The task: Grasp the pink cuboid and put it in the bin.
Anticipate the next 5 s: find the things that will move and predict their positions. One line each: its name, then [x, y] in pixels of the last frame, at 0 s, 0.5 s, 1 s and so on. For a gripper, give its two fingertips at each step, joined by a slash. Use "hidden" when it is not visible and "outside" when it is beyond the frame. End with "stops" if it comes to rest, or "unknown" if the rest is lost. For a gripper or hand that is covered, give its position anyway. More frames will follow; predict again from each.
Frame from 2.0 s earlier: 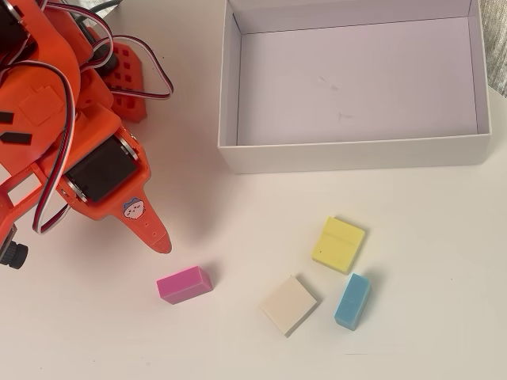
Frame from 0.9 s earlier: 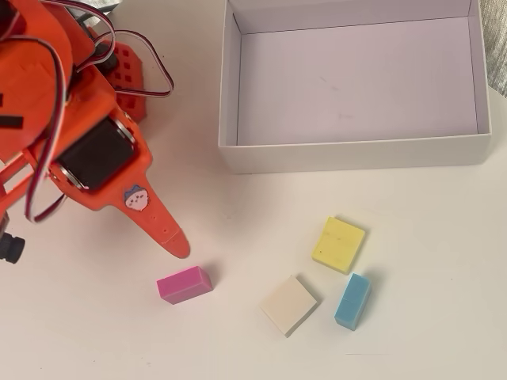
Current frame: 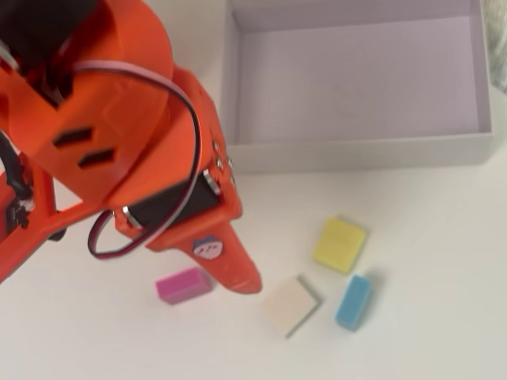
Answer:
pink cuboid: [185, 285] [185, 285] [185, 285] [185, 285] [185, 285] [184, 284] [193, 283] [249, 263] [288, 104] [302, 72] [331, 79]
orange gripper: [257, 291]/[202, 233] [177, 333]/[166, 263] [181, 331]/[170, 265] [185, 330]/[173, 268] [189, 328]/[177, 270] [190, 323]/[179, 271] [197, 297]/[189, 274] [253, 279]/[244, 259] [299, 97]/[279, 110] [364, 32]/[286, 84] [381, 37]/[300, 99]

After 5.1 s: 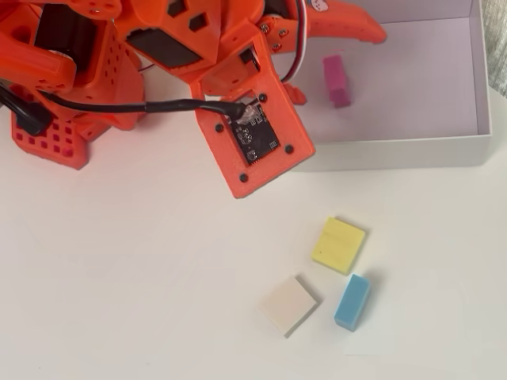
orange gripper: [384, 38]/[303, 102] [379, 64]/[335, 138] [235, 274]/[212, 272] [206, 260]/[200, 257] [196, 251]/[194, 249] stops

